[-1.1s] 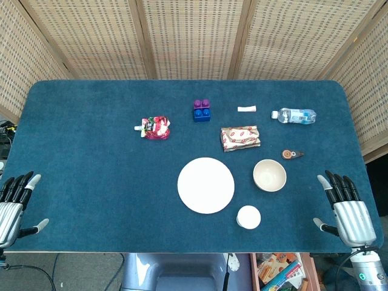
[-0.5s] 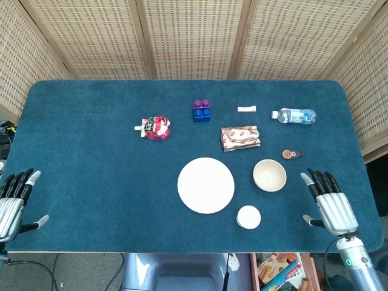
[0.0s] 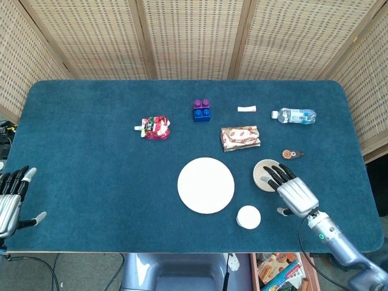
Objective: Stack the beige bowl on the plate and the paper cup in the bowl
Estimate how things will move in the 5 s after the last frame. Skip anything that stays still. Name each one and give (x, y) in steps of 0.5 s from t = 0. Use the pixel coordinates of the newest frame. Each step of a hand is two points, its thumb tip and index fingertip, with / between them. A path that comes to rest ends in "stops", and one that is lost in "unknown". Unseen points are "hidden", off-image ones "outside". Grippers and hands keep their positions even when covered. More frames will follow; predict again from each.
beige bowl: (270, 175) (270, 175) (258, 171) (236, 171) (200, 174) (187, 178) (203, 180) (212, 181) stops
right robot hand: (278, 209)/(261, 178) (274, 196)/(265, 175) (267, 186)/(262, 176) (247, 182)/(241, 172) (212, 181)/(205, 172) (196, 185)/(188, 177) (211, 187)/(202, 178) (219, 192)/(205, 180) (240, 210)/(225, 198) (257, 226)/(244, 219) (257, 226)/(247, 221)

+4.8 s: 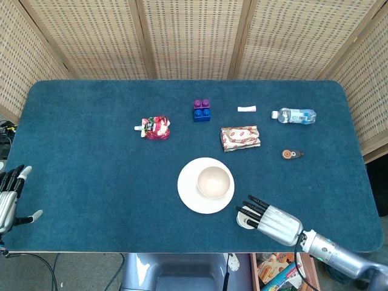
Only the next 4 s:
white paper cup: (249, 217) (249, 217) (246, 215) (228, 186) (213, 178) stops
right robot hand: (258, 228)/(247, 222) (256, 224)/(246, 219) (253, 221)/(244, 215) (235, 193)/(227, 186) (220, 183)/(211, 176) (220, 185)/(211, 178) (228, 188)/(215, 177) (255, 192)/(237, 172) (287, 196)/(267, 171)

